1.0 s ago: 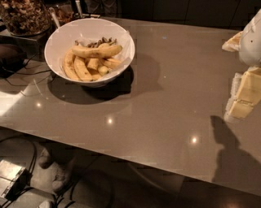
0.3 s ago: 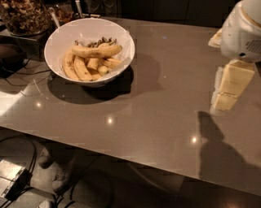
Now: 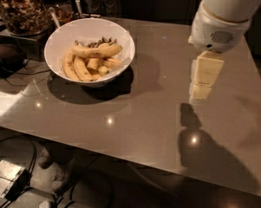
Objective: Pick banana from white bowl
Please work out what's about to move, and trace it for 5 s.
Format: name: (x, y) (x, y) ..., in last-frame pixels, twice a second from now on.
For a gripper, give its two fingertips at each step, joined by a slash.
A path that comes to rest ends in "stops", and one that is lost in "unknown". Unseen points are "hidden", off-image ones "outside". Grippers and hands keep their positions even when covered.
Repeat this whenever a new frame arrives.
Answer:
robot gripper: (196, 103)/(189, 41) (175, 93)/(170, 36) (164, 87)/(161, 32) (139, 76)/(138, 26) (120, 69)/(120, 23) (109, 66)/(109, 22) (93, 62)/(94, 21) (91, 62)/(94, 23) (93, 66)/(97, 28) (99, 68)/(103, 40) (99, 65)/(102, 47)

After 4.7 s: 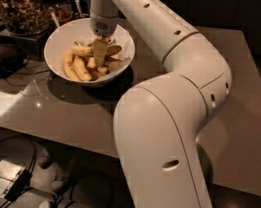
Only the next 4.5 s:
yellow banana: (96, 51) (96, 50) (95, 48) (95, 46) (95, 46) (98, 46) (104, 48) (108, 51) (114, 54) (118, 56)
robot gripper: (99, 66)/(102, 46) (99, 65)/(102, 47) (97, 60)/(100, 46) (96, 56)/(99, 45) (97, 56)/(100, 45) (102, 58)/(106, 46) (108, 61)/(112, 48) (114, 65)/(117, 51) (119, 69)/(122, 54) (123, 72)/(126, 56)

